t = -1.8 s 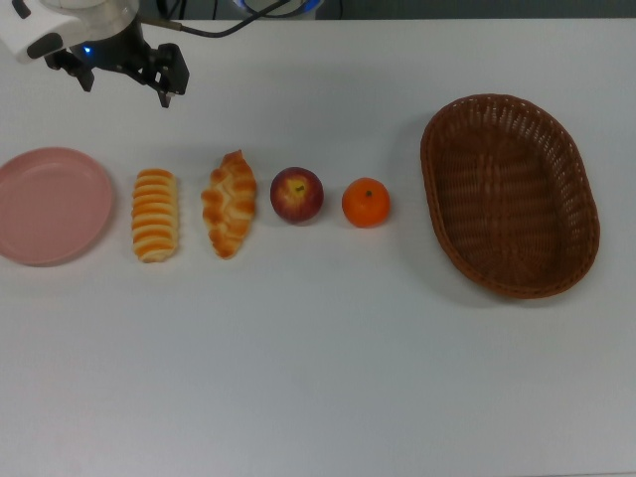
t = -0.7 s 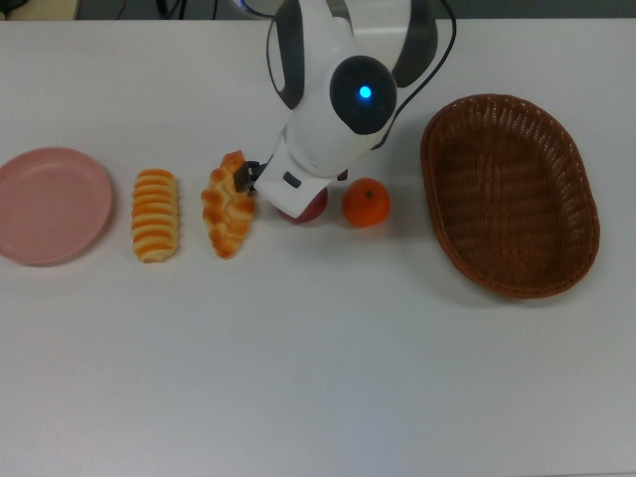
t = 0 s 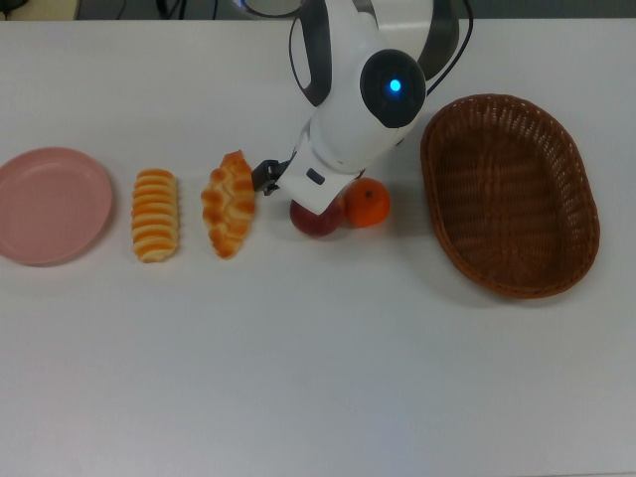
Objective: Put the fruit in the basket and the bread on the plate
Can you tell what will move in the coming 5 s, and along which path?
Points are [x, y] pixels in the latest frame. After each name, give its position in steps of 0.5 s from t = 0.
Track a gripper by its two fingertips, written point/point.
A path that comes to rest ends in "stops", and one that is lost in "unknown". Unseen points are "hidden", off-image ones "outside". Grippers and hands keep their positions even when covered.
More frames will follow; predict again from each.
red apple: [317, 210] [314, 218] [318, 219] [319, 220] [333, 216] [451, 184] [459, 198] [454, 206] [454, 204] [454, 198] [456, 196]
braided pointed bread: [230, 205] [230, 205] [230, 205] [230, 205] [230, 205] [230, 205] [230, 205] [230, 205] [229, 205] [223, 208] [150, 194]
brown wicker basket: [510, 196] [510, 196] [510, 196] [510, 196] [510, 196] [510, 196] [497, 198] stops
gripper: [270, 191]/[324, 184] [268, 192]/[324, 186] [292, 223]/[347, 214] [296, 229]/[346, 219] [290, 229]/[342, 222] [449, 184]/[499, 170] [430, 198]/[475, 186] [354, 162]/[417, 160] [216, 186]/[272, 184] [210, 200]/[245, 198] [173, 191]/[181, 191]

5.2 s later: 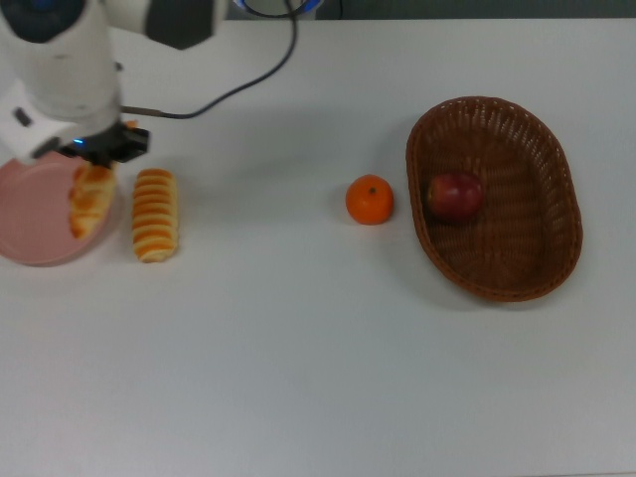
red apple: [455, 196] [453, 197] [454, 197] [454, 197] [454, 197] [454, 197] [454, 197] [454, 197] [453, 197] [473, 210] [498, 204]
orange: [370, 200] [370, 200] [370, 200] [370, 200] [370, 200] [370, 200] [363, 203] [370, 205] [485, 211] [510, 269] [512, 269]
braided pointed bread: [100, 180] [57, 184] [77, 194] stops
gripper: [107, 167]/[115, 168] [52, 171]/[65, 172] [86, 168]/[138, 171] [294, 194]/[352, 176] [331, 191]/[387, 173] [344, 195]/[398, 178] [337, 205]/[380, 192] [346, 207]/[392, 193] [456, 195]/[507, 179] [395, 205]/[457, 194] [175, 195]/[237, 203]

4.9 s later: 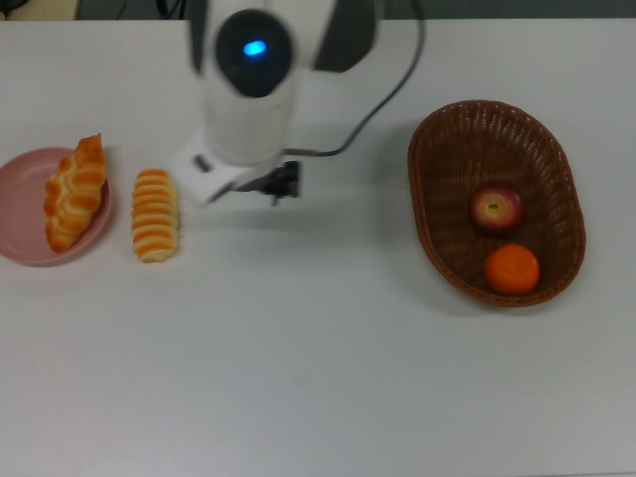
red apple: [497, 207] [504, 196] stops
striped bread roll: [155, 216] [155, 216] [154, 216] [123, 204] [27, 163] [3, 192] [6, 204] stops
gripper: [217, 197]/[280, 201] [127, 199]/[186, 209] [131, 214]/[172, 219] [120, 208]/[131, 210] [3, 155]/[14, 159] outside/[33, 178] [39, 143]/[108, 157] [117, 122]/[188, 127] [138, 117]/[211, 120] [126, 104]/[200, 107] [127, 101]/[201, 104]

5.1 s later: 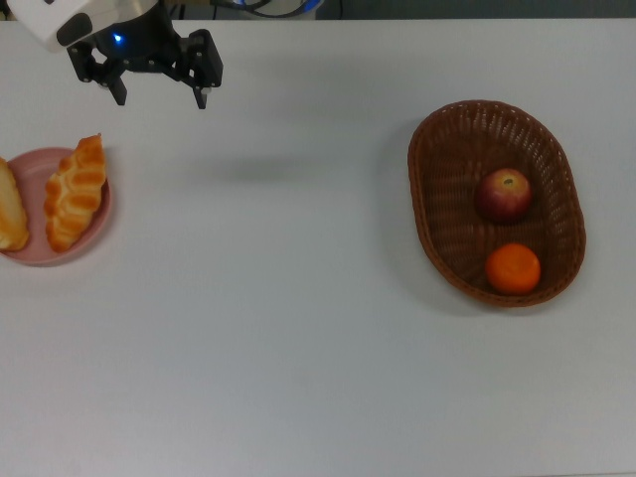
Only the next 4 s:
gripper: [127, 101]/[201, 104] [125, 100]/[199, 104] [123, 100]/[197, 104] [122, 100]/[196, 104] [117, 99]/[191, 103] [115, 98]/[188, 103] stops

